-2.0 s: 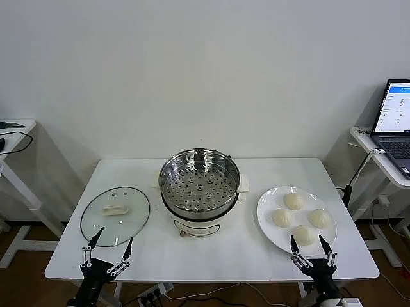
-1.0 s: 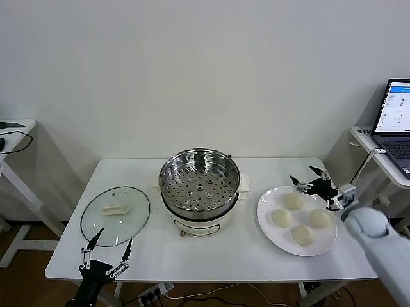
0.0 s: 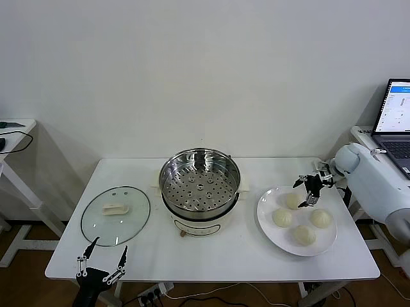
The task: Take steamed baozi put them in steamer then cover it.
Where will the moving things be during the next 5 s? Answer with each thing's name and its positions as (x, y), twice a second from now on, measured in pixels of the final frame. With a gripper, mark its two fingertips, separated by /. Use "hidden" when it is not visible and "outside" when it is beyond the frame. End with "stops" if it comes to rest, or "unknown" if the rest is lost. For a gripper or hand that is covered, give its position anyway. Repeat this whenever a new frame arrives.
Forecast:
white baozi: (293, 201) (293, 200) (292, 197) (270, 157) (224, 148) (207, 160) (200, 169) stops
robot's right gripper: (298, 189)/(303, 209) (297, 193)/(303, 210) (295, 188)/(302, 203) (263, 147)/(276, 162) (218, 144)/(236, 153) (200, 158)/(219, 163) (193, 166)/(212, 171) (195, 159)/(217, 165) (240, 153)/(258, 169) (275, 186)/(287, 206) (281, 207)/(291, 227)

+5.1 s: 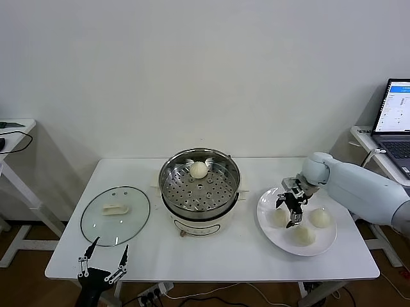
white baozi: (282, 217) (281, 214) (273, 194) (235, 164) (195, 174) (180, 186) (178, 190) stops
robot's left gripper: (98, 239)/(128, 247) (97, 240)/(127, 248) (97, 237)/(127, 245) (98, 232)/(128, 240) (95, 230)/(126, 237) (93, 230)/(124, 237) (91, 229)/(123, 237) (94, 228)/(125, 236) (98, 232)/(129, 240) (99, 235)/(129, 244) (97, 236)/(128, 244)
robot's right gripper: (280, 208)/(290, 228) (281, 211)/(289, 227) (275, 187)/(284, 202) (229, 157)/(240, 172) (194, 169)/(205, 183) (180, 180)/(190, 193) (177, 179)/(190, 197) (207, 160)/(222, 178) (281, 178)/(297, 197) (301, 210)/(316, 231) (301, 224)/(315, 245)

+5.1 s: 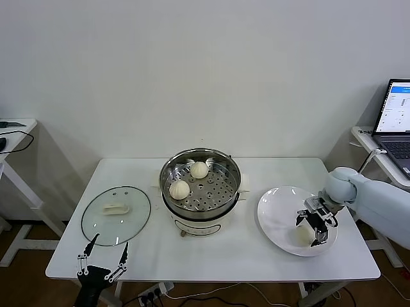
white baozi: (304, 235) (304, 234) (265, 188) (236, 167) (220, 185) (205, 202) stops
robot's right gripper: (301, 225)/(315, 247) (301, 227)/(312, 244) (276, 181)/(289, 197) (219, 164)/(238, 172) (202, 192)/(223, 192) (199, 204)/(221, 201) (197, 202)/(222, 199) (231, 160)/(254, 172) (300, 171)/(313, 192) (320, 196)/(330, 217) (321, 208)/(330, 229)

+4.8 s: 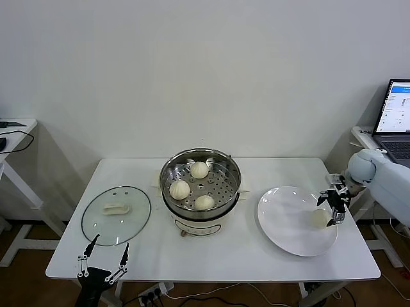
white baozi: (320, 218) (320, 218) (316, 207) (276, 166) (226, 164) (217, 175) (220, 181) (222, 183) stops
robot's left gripper: (97, 236)/(128, 245) (96, 236)/(127, 244) (96, 235)/(128, 244) (99, 232)/(130, 241) (96, 232)/(127, 241) (95, 233)/(127, 241) (95, 233)/(126, 242) (93, 233)/(125, 241) (90, 228)/(122, 236) (85, 206)/(117, 215) (90, 201)/(115, 213)
robot's right gripper: (322, 205)/(331, 226) (319, 210)/(327, 230) (316, 203)/(323, 219) (281, 164)/(289, 180) (230, 157)/(240, 172) (215, 169)/(225, 183) (219, 175)/(228, 188) (219, 173)/(232, 191) (212, 156)/(223, 176) (224, 105)/(215, 128) (283, 125)/(259, 136)

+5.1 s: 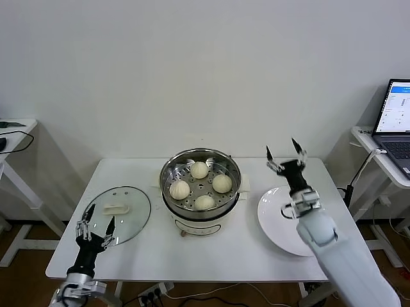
glass lid with white handle: (115, 216) (115, 216) (115, 216) (115, 216) (116, 216) (116, 216) (137, 200) (157, 184) (178, 168) (189, 171) (199, 174)
robot's left gripper: (92, 203)/(115, 215) (110, 209)/(119, 222) (114, 197)/(119, 210) (114, 193)/(118, 206) (113, 192)/(118, 205) (115, 196)/(117, 201) (109, 195)/(110, 197) (93, 158)/(95, 160) (159, 144)/(161, 146) (192, 148)/(193, 150) (202, 151)/(203, 153)
robot's right gripper: (291, 135)/(266, 143) (314, 165)/(287, 169) (318, 179)/(290, 182) (318, 183)/(291, 185) (319, 180)/(292, 183) (319, 178)/(291, 180) (322, 173)/(293, 175) (324, 173)/(296, 175) (333, 181)/(304, 182) (336, 190)/(308, 190) (336, 192)/(308, 193)

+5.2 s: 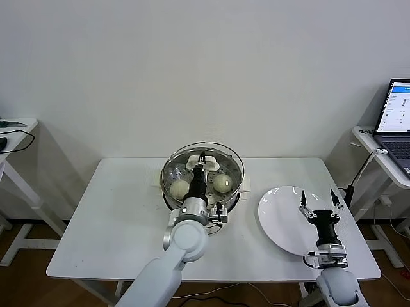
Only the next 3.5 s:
robot's left gripper: (203, 151)/(203, 154) (204, 154)/(204, 157) (202, 156)/(203, 158) (203, 157)/(203, 160) (202, 158)/(202, 161) (199, 155)/(200, 165) (194, 156)/(198, 175) (159, 160)/(174, 179)
robot's right gripper: (335, 192)/(307, 193) (334, 191)/(306, 192) (334, 191)/(306, 192) (333, 191)/(306, 192) (333, 191)/(305, 192) (331, 191)/(303, 192) (328, 190)/(300, 191) (322, 193)/(296, 193)

